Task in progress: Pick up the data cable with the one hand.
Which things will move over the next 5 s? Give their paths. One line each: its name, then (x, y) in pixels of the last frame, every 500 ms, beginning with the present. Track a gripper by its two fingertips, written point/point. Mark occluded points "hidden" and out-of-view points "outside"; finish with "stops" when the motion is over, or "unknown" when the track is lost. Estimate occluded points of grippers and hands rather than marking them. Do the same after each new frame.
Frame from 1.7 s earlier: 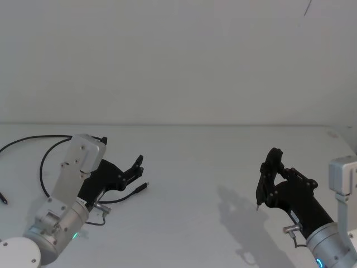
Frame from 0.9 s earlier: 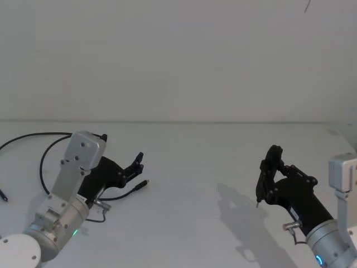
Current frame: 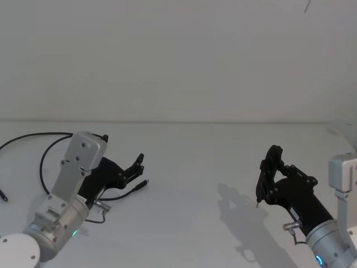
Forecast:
black data cable: (62, 165) (62, 165) (62, 165) (62, 165) (62, 165) (62, 165) (62, 165) (62, 165) (61, 164) (59, 162) (56, 161)
robot's left gripper: (109, 138)/(143, 158) (113, 151)/(143, 176) (99, 155)/(128, 179) (96, 159)/(122, 182) (98, 171)/(121, 196) (94, 173)/(117, 197) (88, 176)/(113, 199) (89, 179)/(113, 202) (92, 182)/(111, 201) (98, 188)/(106, 196) (100, 192)/(101, 193)

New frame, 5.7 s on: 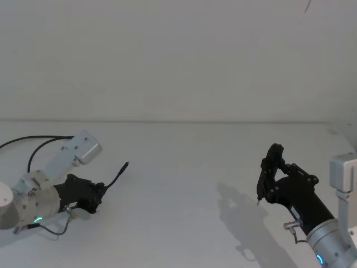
black data cable: (52, 160) (65, 157) (85, 161) (109, 170) (119, 174) (123, 175) stops
black voltage tester pen: (269, 172) (276, 159) (270, 148) (259, 137) (263, 137) (266, 140) (265, 141) (264, 142) stops
robot's left gripper: (105, 187)/(107, 189) (126, 181)/(128, 183) (151, 182)/(152, 185) (176, 191)/(177, 194) (186, 196)/(187, 198) (189, 197)/(189, 200) stops
robot's right gripper: (266, 161)/(277, 158) (275, 149)/(286, 146) (270, 136)/(281, 133) (258, 124)/(268, 122) (257, 122)/(267, 119) (270, 129)/(280, 125) (268, 129)/(277, 125) (262, 127)/(270, 123) (261, 130)/(270, 126) stops

